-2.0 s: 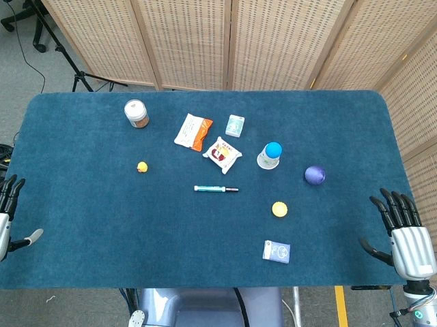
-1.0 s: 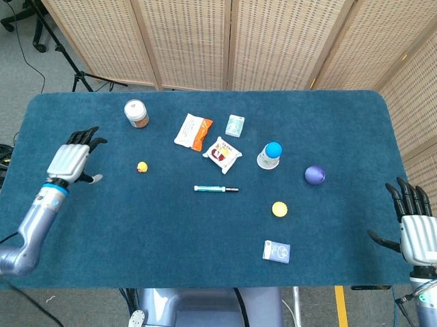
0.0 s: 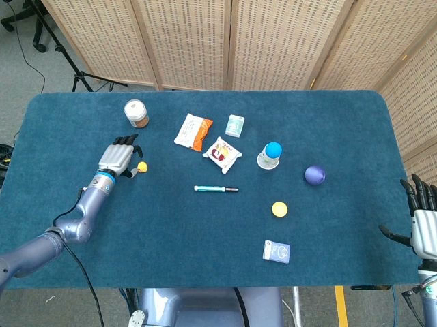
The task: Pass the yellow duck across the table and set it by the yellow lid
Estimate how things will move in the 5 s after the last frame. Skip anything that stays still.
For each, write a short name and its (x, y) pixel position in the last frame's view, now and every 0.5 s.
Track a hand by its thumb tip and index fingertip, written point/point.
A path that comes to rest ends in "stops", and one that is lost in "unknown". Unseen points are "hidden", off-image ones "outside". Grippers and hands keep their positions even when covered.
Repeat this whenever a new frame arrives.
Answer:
yellow duck: (142, 167) (142, 167) (144, 166) (180, 195) (210, 212) (223, 220) (225, 221) (225, 221) (225, 221) (225, 221) hidden
left robot hand: (137, 170)/(142, 156) (141, 170)/(144, 161) (142, 170)/(146, 160) (177, 198)/(185, 189) (206, 215)/(216, 208) (219, 224)/(230, 213) (191, 223)/(216, 189) (127, 209)/(137, 163) (58, 224)/(44, 171) (52, 226)/(36, 172) (53, 227)/(39, 172)
right robot hand: (380, 225)/(401, 180) (381, 225)/(404, 180) (380, 226)/(404, 180) (379, 227)/(401, 181) (384, 226)/(408, 180) (384, 226)/(410, 180) (380, 228)/(403, 181) (368, 232)/(386, 185) (324, 236)/(322, 194) (259, 240)/(249, 213) (226, 241)/(213, 218)

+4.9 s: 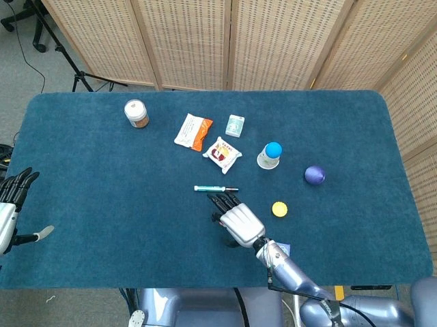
yellow duck: hidden (225, 221) (225, 221) (225, 221) (224, 220) (230, 215) (258, 199) (272, 204) (277, 206) stops
left robot hand: (53, 227)/(39, 172) (52, 226)/(37, 172) (53, 227)/(38, 172) (54, 227)/(40, 172) (55, 228)/(41, 172) (55, 228)/(43, 173) (58, 229)/(47, 174) (60, 230)/(50, 175) (62, 230)/(53, 176) stops
right robot hand: (226, 243)/(213, 219) (225, 234)/(212, 212) (226, 228)/(217, 208) (226, 227)/(220, 213) (226, 227)/(220, 214) (231, 222)/(226, 209) (260, 206)/(255, 193) (275, 211)/(269, 198) (278, 215)/(274, 200) stops

